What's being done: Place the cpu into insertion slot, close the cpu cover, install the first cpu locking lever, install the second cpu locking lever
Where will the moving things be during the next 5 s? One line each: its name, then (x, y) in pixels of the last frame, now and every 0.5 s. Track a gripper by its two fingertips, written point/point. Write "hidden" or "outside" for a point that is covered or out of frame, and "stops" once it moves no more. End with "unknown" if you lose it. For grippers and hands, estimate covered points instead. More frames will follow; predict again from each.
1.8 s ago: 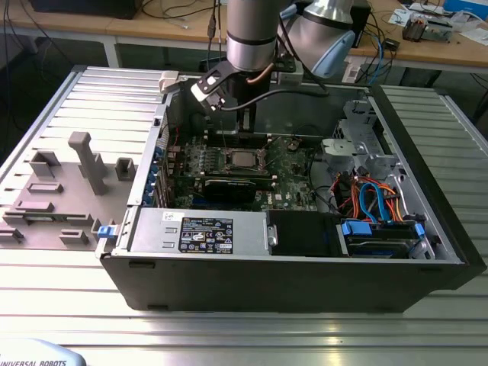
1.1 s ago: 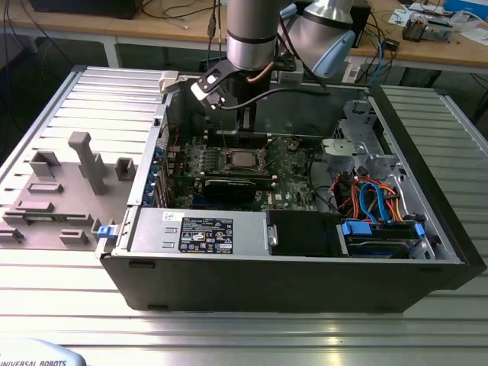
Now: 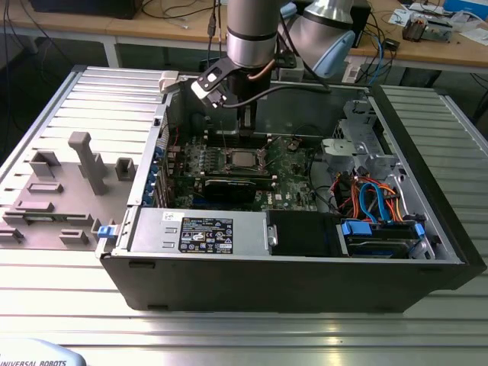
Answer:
gripper: (244, 142)/(244, 142) (244, 141)/(244, 141) (244, 141)/(244, 141) (245, 141)/(245, 141) (249, 142)/(249, 141) (250, 141)/(250, 141) (251, 139)/(251, 138) (256, 139)/(256, 139) stops

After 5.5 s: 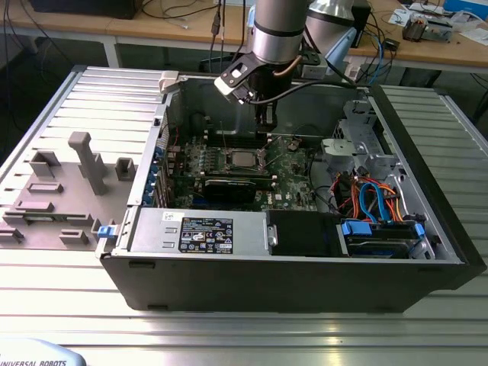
gripper: (260, 139)/(259, 139) (260, 138)/(260, 138) (260, 136)/(260, 135) (261, 135)/(261, 135) (272, 136)/(272, 136) (278, 137)/(278, 137) (278, 137)/(278, 137) (278, 137)/(278, 137) (279, 137)/(279, 137) (285, 137)/(285, 137) (287, 137)/(287, 137)

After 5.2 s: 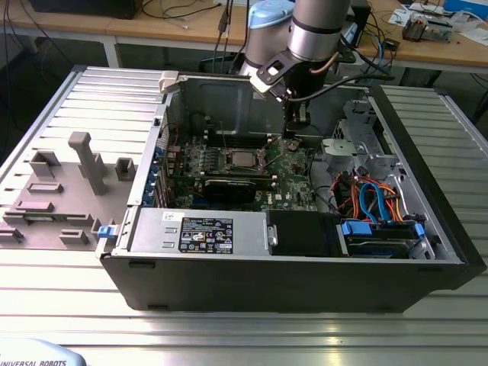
gripper: (287, 137)/(287, 137) (288, 137)/(288, 137) (289, 138)/(289, 138) (292, 139)/(292, 139) (294, 142)/(294, 142) (293, 148)/(293, 147) (291, 149)/(291, 149) (288, 149)/(288, 149) (285, 149)/(285, 148) stops

